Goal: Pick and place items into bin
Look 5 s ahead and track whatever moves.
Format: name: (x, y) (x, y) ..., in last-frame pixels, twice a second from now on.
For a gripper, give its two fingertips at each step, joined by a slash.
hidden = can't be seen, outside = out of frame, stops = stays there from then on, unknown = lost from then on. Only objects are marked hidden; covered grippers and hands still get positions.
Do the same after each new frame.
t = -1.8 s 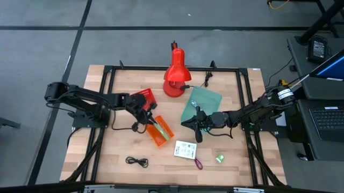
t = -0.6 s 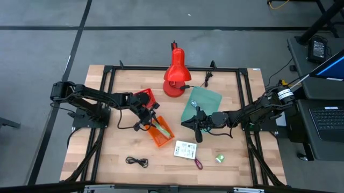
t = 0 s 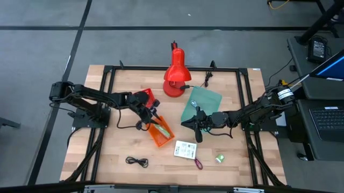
robot's left gripper: (161, 121)/(159, 124) (160, 123)/(160, 123) (159, 127)/(159, 127) (156, 131)/(156, 131) (156, 128)/(156, 128) (156, 123)/(156, 123) (149, 120)/(149, 120) (144, 129)/(144, 129) (141, 143)/(141, 143) (140, 152)/(140, 152) (134, 154)/(134, 155)
robot's right gripper: (181, 124)/(181, 124) (181, 124)/(181, 124) (181, 124)/(181, 124) (181, 124)/(181, 124) (182, 124)/(182, 124) (183, 129)/(183, 129) (185, 128)/(185, 128) stops

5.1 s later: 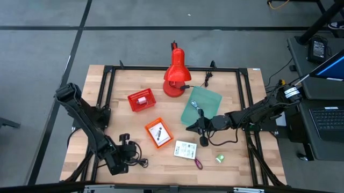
coiled black cable: (137, 162) (137, 162) (137, 162) (137, 161) (137, 161) (138, 154) (142, 144) (152, 145) (157, 133) (167, 130) (179, 127)
robot's left gripper: (135, 154)/(134, 155) (134, 153)/(134, 160) (134, 156)/(134, 163) (134, 158)/(134, 165) (134, 160)/(134, 162) (130, 152)/(130, 153) (137, 140)/(137, 141) (149, 141)/(148, 142) (156, 131)/(156, 132) (165, 126)/(165, 126) (179, 125)/(179, 126)
robot's right gripper: (186, 129)/(186, 129) (186, 129)/(186, 129) (186, 129)/(186, 129) (186, 129)/(186, 129) (186, 129)/(186, 129) (186, 129)/(186, 129) (186, 129)/(186, 129) (186, 130)/(186, 130) (186, 133)/(186, 133) (186, 133)/(185, 129) (183, 124)/(183, 116)

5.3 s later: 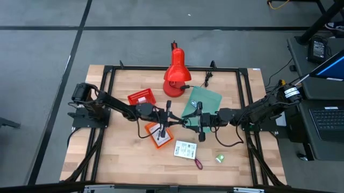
coiled black cable: (185, 122) (185, 121) (189, 121) (192, 121) (195, 121) (198, 117) (202, 113) (205, 108) (205, 103) (203, 105) (200, 108)
robot's left gripper: (184, 122)/(183, 123) (184, 119)/(184, 120) (183, 120)/(183, 122) (175, 121)/(175, 124) (159, 118)/(159, 119) (150, 118)/(150, 118) stops
robot's right gripper: (183, 126)/(182, 118) (181, 125)/(181, 118) (179, 123)/(179, 122) (181, 123)/(181, 122) (190, 121)/(190, 120) (192, 119)/(192, 119) (197, 107)/(197, 106) (198, 105)/(199, 105) (200, 103)/(201, 103) (200, 105)/(200, 105) (198, 107)/(199, 106)

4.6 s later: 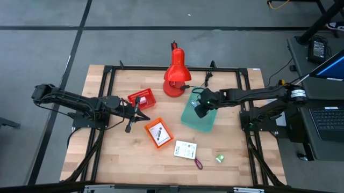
coiled black cable: (202, 106) (199, 109) (199, 110) (200, 114) stops
robot's right gripper: (200, 106)/(200, 105) (198, 107)/(199, 106) (198, 108)/(200, 106) (198, 109)/(199, 107) (197, 107)/(200, 105) (197, 123)/(197, 122) (194, 140)/(194, 139) (199, 150)/(199, 150) (198, 150)/(199, 148) (197, 154)/(200, 149) (196, 153)/(200, 148)

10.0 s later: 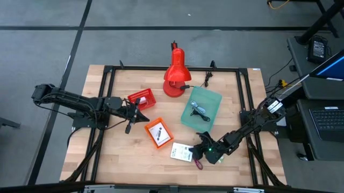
robot's left gripper: (149, 121)/(149, 121) (149, 121)/(149, 121) (149, 121)/(149, 121) (149, 121)/(149, 121) (149, 121)/(149, 121) (145, 132)/(145, 132) (145, 144)/(145, 144) (152, 158)/(152, 158) (157, 163)/(157, 163) (158, 161)/(158, 161) (159, 156)/(159, 156)
robot's right gripper: (190, 151)/(194, 148) (189, 150)/(193, 148) (187, 152)/(190, 150) (187, 152)/(191, 150) (187, 152)/(191, 149) (187, 150)/(190, 148) (187, 150)/(190, 147) (186, 152)/(189, 148) (185, 160)/(187, 155) (184, 165)/(188, 160) (178, 170)/(182, 165)

